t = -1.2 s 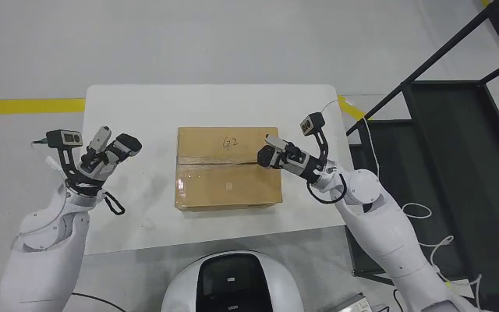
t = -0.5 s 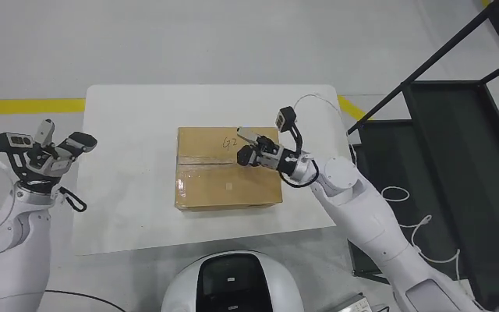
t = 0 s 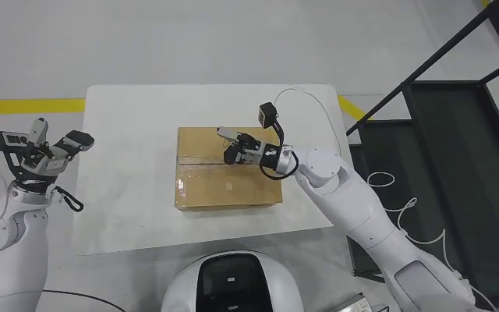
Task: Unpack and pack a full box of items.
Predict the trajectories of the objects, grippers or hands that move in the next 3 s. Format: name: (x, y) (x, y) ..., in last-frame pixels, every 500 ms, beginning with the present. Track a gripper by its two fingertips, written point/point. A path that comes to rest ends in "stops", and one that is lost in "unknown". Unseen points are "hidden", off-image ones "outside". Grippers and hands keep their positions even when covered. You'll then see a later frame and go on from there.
robot's left gripper: (87, 130)/(38, 121) (68, 129)/(18, 119) stops
robot's right gripper: (220, 127)/(224, 152) (187, 125)/(199, 152) (153, 141)/(175, 165) (173, 136)/(194, 161) (208, 139)/(227, 164) (253, 133)/(266, 163) (288, 127)/(289, 160)

